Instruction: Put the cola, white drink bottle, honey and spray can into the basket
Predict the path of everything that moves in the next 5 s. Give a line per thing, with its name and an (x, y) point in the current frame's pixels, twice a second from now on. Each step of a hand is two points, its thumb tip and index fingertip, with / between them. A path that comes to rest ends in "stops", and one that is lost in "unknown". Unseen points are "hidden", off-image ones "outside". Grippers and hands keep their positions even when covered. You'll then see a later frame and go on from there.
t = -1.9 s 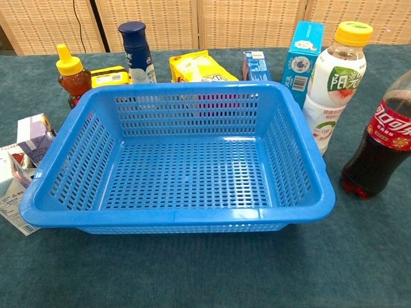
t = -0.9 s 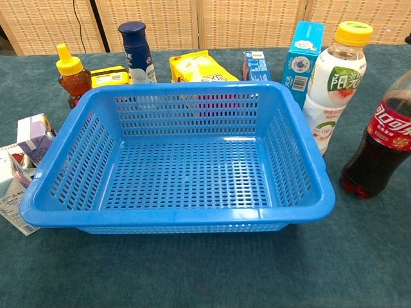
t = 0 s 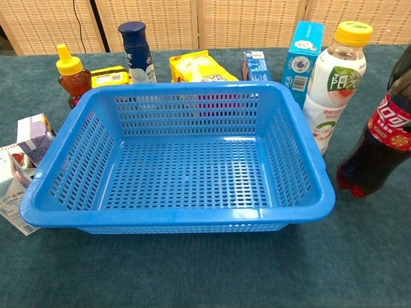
cola bottle with red cap: (389, 130) (395, 72) (307, 24) (203, 66) (199, 116) (210, 130) (216, 139) stops
white drink bottle with yellow cap: (332, 92) (332, 92) (332, 92) (332, 92) (332, 92) (332, 92) (332, 92) (332, 92) (332, 92) (332, 92) (334, 79)
right robot hand: (405, 128)/(389, 87) outside outside (191, 52)/(164, 13) (194, 111)/(157, 56) (234, 42)/(206, 23) (283, 9)/(267, 2) (353, 30)/(342, 0) (374, 67)/(343, 6) (331, 93)/(306, 26) (322, 75)/(307, 42)

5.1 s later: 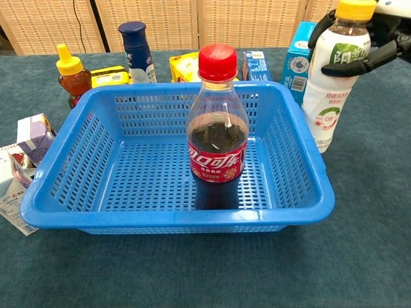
cola bottle with red cap: (218, 139) (207, 137) stops
white drink bottle with yellow cap: (334, 76) (310, 10) (256, 34) (264, 77) (247, 88) (245, 93) stops
honey bottle with yellow nozzle: (78, 87) (78, 87) (78, 87) (78, 87) (78, 87) (78, 87) (78, 87) (78, 87) (77, 86) (72, 77) (55, 44)
blue plastic basket: (182, 157) (172, 157) stops
left robot hand: outside outside outside outside outside outside outside (53, 95)/(63, 34) (74, 94)/(83, 40) (80, 81)/(91, 58) (65, 51)/(73, 27)
right robot hand: (322, 70)/(310, 45) outside (243, 8)/(229, 0) (278, 59)/(248, 16) (333, 10)/(331, 0) outside outside outside outside outside outside

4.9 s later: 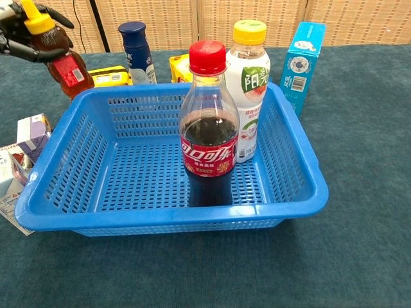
honey bottle with yellow nozzle: (59, 55) (40, 1) (139, 49) (175, 102) (156, 134) stops
navy and white spray can: (140, 64) (140, 64) (140, 64) (140, 64) (140, 64) (140, 64) (140, 64) (141, 63) (139, 58) (114, 13) (91, 17)
left robot hand: (65, 51)/(73, 27) outside (145, 47)/(167, 12) (179, 108)/(191, 56) (111, 47)/(119, 0) (86, 56)/(94, 3) (113, 64)/(118, 14) (147, 62)/(148, 21) (143, 49)/(151, 31) outside outside

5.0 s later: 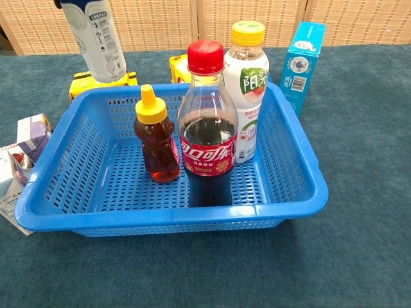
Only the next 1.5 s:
navy and white spray can: (91, 17) (130, 64) (143, 103) (155, 105)
left robot hand: outside (131, 55)/(155, 32) (129, 62)/(150, 3) (49, 28)/(55, 0)

